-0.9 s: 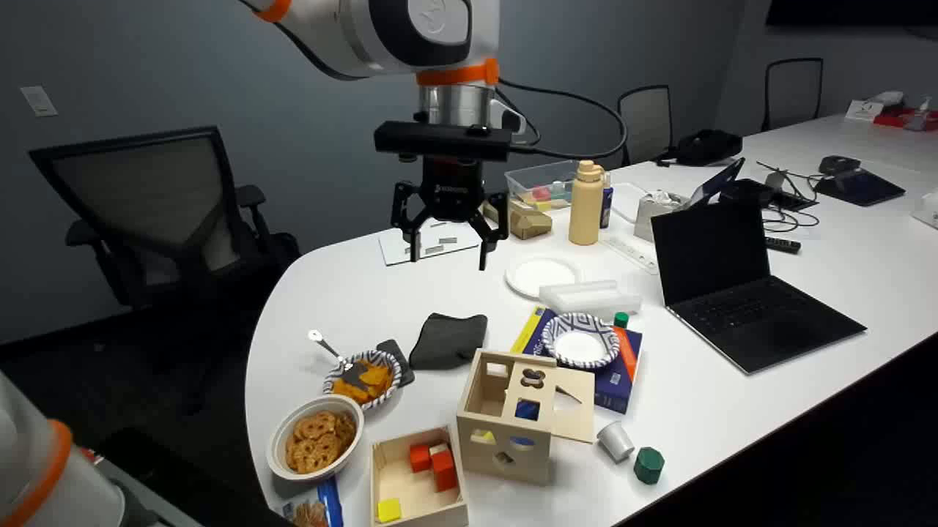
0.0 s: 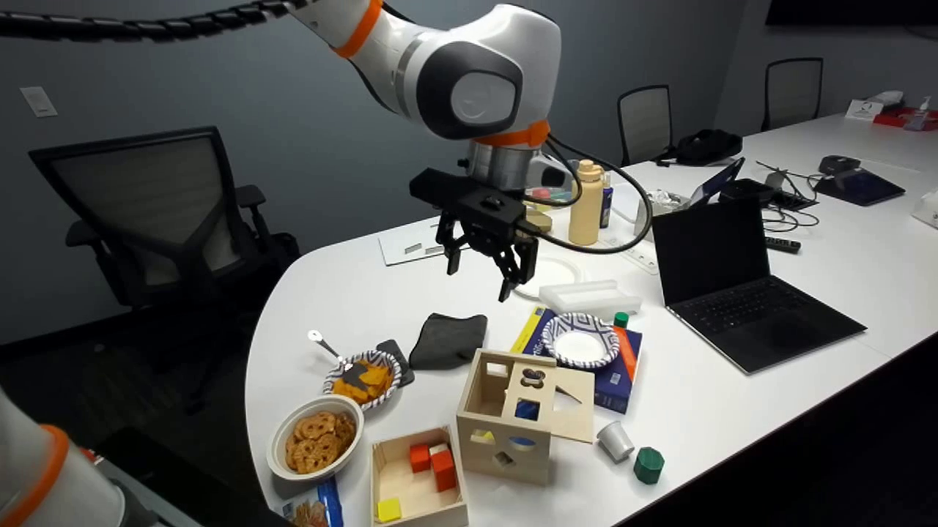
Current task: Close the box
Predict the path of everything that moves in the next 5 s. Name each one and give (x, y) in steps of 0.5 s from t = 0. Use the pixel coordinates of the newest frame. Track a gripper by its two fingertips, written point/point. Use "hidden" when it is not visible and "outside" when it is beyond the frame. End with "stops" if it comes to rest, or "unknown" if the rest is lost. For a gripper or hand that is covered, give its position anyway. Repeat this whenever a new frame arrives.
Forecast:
wooden sliding lid with shape cutouts: (550, 400) (550, 400) (549, 399) (547, 399) (545, 398) (538, 397) (526, 394) (514, 391) (509, 389) stops
gripper: (503, 299)/(455, 275) (545, 330)/(508, 297) (583, 364)/(558, 322) (613, 401)/(605, 355) (605, 432)/(613, 389) (589, 427)/(601, 388) (576, 425)/(588, 388) (563, 420)/(575, 385) (556, 415)/(568, 381) (558, 414)/(567, 377) (569, 389)/(573, 348)

